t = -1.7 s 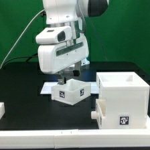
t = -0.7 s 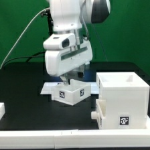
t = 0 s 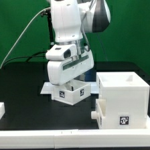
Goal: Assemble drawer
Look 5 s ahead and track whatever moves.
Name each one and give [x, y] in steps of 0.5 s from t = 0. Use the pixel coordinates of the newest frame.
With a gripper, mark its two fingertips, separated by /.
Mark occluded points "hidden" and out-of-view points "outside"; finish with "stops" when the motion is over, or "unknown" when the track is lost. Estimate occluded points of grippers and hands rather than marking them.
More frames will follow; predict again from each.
small white drawer with knob: [71, 91] [68, 93] [63, 92] [57, 88] [59, 85] [71, 92] [79, 98] [83, 98] [84, 101] [75, 105] [63, 108]
gripper: [70, 92]/[81, 85] [75, 89]/[76, 88] [66, 86]/[67, 85] [61, 81]/[61, 81] [63, 81]/[63, 80] [66, 84]/[66, 83] [76, 92]/[76, 92] [80, 93]/[80, 93] [83, 96]/[83, 96] [82, 99]/[82, 98] [63, 101]/[63, 101]

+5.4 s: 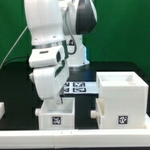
small white drawer with knob: [57, 114] [58, 114] [57, 114] [54, 114] [53, 113] [60, 102] [67, 93] [74, 94] [82, 97] [82, 98] [82, 99]
gripper: [59, 104]/[59, 103] [57, 108]/[62, 99] [50, 109]/[53, 99] [48, 110]/[52, 102] [50, 106]/[50, 105] [54, 95]/[54, 94] [61, 88]/[61, 88] [69, 89]/[69, 89] [74, 92]/[74, 91] [76, 93]/[76, 92] [75, 93]/[75, 93]

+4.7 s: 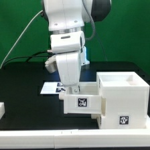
small white drawer with knob: [82, 98] [82, 99] [80, 98] [79, 97] [81, 98] [81, 99] [81, 101] [84, 101] [86, 101] stops
gripper: [76, 93]/[76, 92] [75, 94]/[75, 94] [76, 93]/[76, 93] [73, 93]/[73, 93] [77, 93]/[77, 92] [75, 94]/[76, 94] [75, 97]/[75, 96] [78, 97]/[78, 96] stops

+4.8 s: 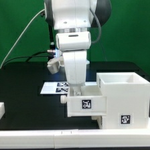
small white drawer with knob: [86, 101] [86, 101] [86, 100] [90, 101] [92, 102] [93, 103] [93, 103] [93, 103] [93, 103] [107, 102] [122, 101]
gripper: [77, 96]/[77, 96] [77, 96]/[77, 96] [79, 96]/[79, 96] [76, 97]/[75, 96] [81, 97]/[81, 97] [85, 96]/[85, 96] [85, 97]/[85, 94] [72, 83]/[73, 77] [63, 97]/[64, 88] [83, 104]/[82, 94] [95, 103]/[93, 93]

